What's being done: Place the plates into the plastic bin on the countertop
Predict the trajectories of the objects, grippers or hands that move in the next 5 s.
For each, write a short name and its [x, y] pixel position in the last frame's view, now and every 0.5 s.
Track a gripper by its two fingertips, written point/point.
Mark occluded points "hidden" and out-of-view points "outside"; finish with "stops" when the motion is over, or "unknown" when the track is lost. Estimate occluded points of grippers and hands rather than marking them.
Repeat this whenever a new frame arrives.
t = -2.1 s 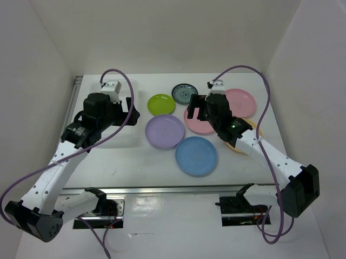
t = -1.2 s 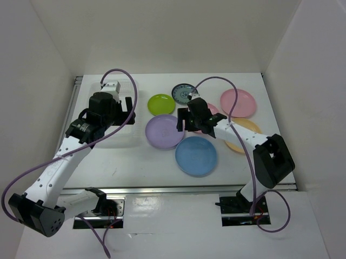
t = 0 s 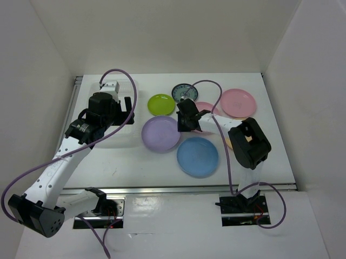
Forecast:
purple plate: [161, 133] [160, 122] [153, 108] [132, 98] [110, 97] [114, 107] [116, 111] stops
pink plate: [202, 118] [202, 118] [202, 118] [202, 118] [202, 118] [202, 118] [200, 117] [196, 113] [194, 102] [181, 106] [155, 102]
robot's left gripper: [114, 114]/[133, 114] [129, 112]/[147, 113] [139, 112]/[139, 112] [108, 97]/[108, 97] [97, 108]/[97, 108] [100, 115]/[100, 115] [93, 118]/[106, 108] [119, 93]/[134, 89] [153, 98]/[164, 97] [166, 103]/[166, 103] [121, 89]/[121, 89]
robot's right gripper: [180, 130]/[180, 130] [183, 109]/[183, 109] [180, 107]/[180, 107] [177, 106]/[195, 105] [207, 113]/[222, 119] [210, 122]/[222, 128] [208, 127]/[218, 132] [216, 122]/[216, 122] [213, 106]/[213, 106] [203, 108]/[203, 108] [202, 113]/[218, 117]

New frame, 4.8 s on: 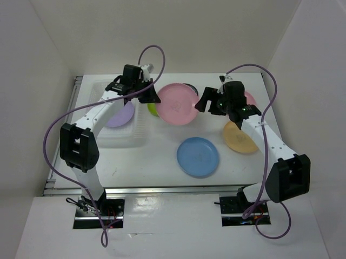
pink plate: [177, 104] [130, 100] [112, 105] [115, 110] stops
blue plate: [198, 157] [198, 157] [198, 157] [198, 157] [196, 142] [189, 109] [179, 108] [150, 93] [109, 95] [115, 110] [115, 109]
robot's left gripper: [159, 101]/[159, 101] [92, 93]/[92, 93] [96, 113]/[96, 113] [94, 115]/[107, 107] [101, 82]/[118, 77] [153, 106]/[165, 106] [163, 109]/[163, 109] [128, 95]/[128, 95] [95, 104]/[95, 104] [94, 113]/[102, 108] [96, 94]/[111, 87]
robot's right gripper: [196, 106]/[210, 109] [210, 136]/[225, 143] [211, 152]/[225, 159] [210, 153]/[221, 160] [213, 155]/[213, 155] [208, 114]/[208, 114] [201, 114]/[201, 114] [205, 113]/[222, 119] [236, 130]/[249, 143] [236, 138]/[248, 151] [234, 144]/[245, 158]

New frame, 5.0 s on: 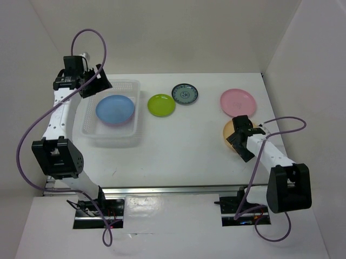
orange plate: [243, 135] [241, 134] [210, 133] [183, 109] [172, 113] [121, 89] [114, 102] [114, 108] stops
robot's left gripper: [96, 93]/[111, 86] [100, 90]/[116, 85] [114, 91]/[129, 87] [147, 104]/[160, 104] [154, 108]/[154, 108] [105, 89]/[105, 89] [96, 104]/[96, 104] [94, 102]/[108, 95] [104, 87]/[120, 81] [110, 87]/[126, 83] [112, 87]/[128, 82]
robot's right gripper: [233, 144]/[245, 158] [232, 145]/[239, 154] [225, 145]/[225, 146] [202, 114]/[203, 114] [191, 114]/[192, 114] [216, 94]/[231, 102] [235, 109]/[247, 119] [233, 114]/[244, 123] [234, 113]/[244, 120] [239, 101]/[250, 111] [242, 110]/[251, 117]

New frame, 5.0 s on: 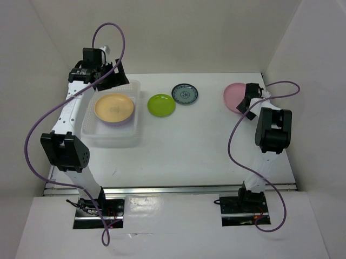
pink plate: [241, 98] [228, 89] [200, 78] [193, 82] [181, 93] [184, 92] [142, 78] [110, 90] [113, 106] stops
robot's left gripper: [113, 87]/[129, 82] [141, 83]/[156, 81] [169, 94]/[181, 93] [159, 95]/[173, 94] [157, 84]/[171, 84] [165, 93]/[165, 93] [124, 84]/[124, 84] [92, 100]/[92, 100] [90, 109]/[95, 107] [93, 105]/[109, 97] [95, 101]/[111, 94]
robot's right gripper: [242, 111]/[249, 117] [245, 107]/[245, 107] [218, 84]/[218, 84] [214, 87]/[214, 87] [204, 93]/[204, 93] [206, 90]/[206, 90] [192, 88]/[209, 90] [179, 110]/[194, 113] [173, 103]/[187, 108] [171, 101]/[181, 106] [170, 106]/[170, 106]

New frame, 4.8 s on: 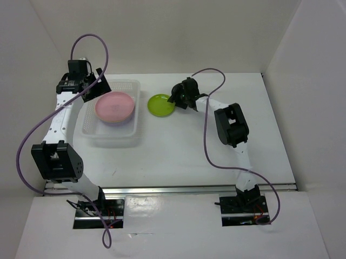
small green plate: [161, 105] [158, 99] [154, 93] [146, 100] [121, 96] [113, 102] [115, 108] stops
small blue patterned plate: [185, 94] [185, 93] [184, 93] [184, 93] [184, 93] [184, 93] [184, 93] [183, 93] [173, 90] [161, 91] [146, 92]
robot's left gripper: [93, 97]/[109, 90] [107, 100]/[124, 95] [134, 95]/[146, 92] [144, 97]/[144, 97] [101, 94]/[101, 94] [99, 107]/[100, 107] [95, 108]/[108, 100] [100, 92]/[115, 85] [137, 82]/[148, 79] [147, 88]/[149, 88] [136, 86]/[136, 86]
robot's right gripper: [168, 101]/[175, 105] [177, 106]/[177, 106] [171, 87]/[171, 87] [171, 95]/[171, 95] [185, 79]/[199, 84] [194, 92]/[206, 98] [194, 93]/[203, 98] [193, 94]/[193, 94] [191, 89]/[191, 89] [168, 91]/[168, 91] [166, 86]/[178, 88]

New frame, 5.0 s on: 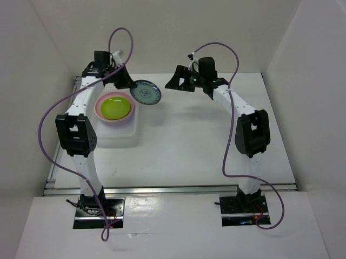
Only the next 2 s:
small blue patterned plate: [145, 92] [111, 102] [114, 104] [118, 106] [118, 106]
robot's left gripper: [136, 86]/[136, 86] [99, 100]/[99, 100] [96, 103]/[104, 98] [88, 79]/[104, 73] [87, 98]/[105, 92]
robot's right gripper: [166, 86]/[178, 88] [188, 89]/[201, 93] [189, 90]/[202, 94] [194, 86]/[209, 89] [206, 81]/[223, 85]

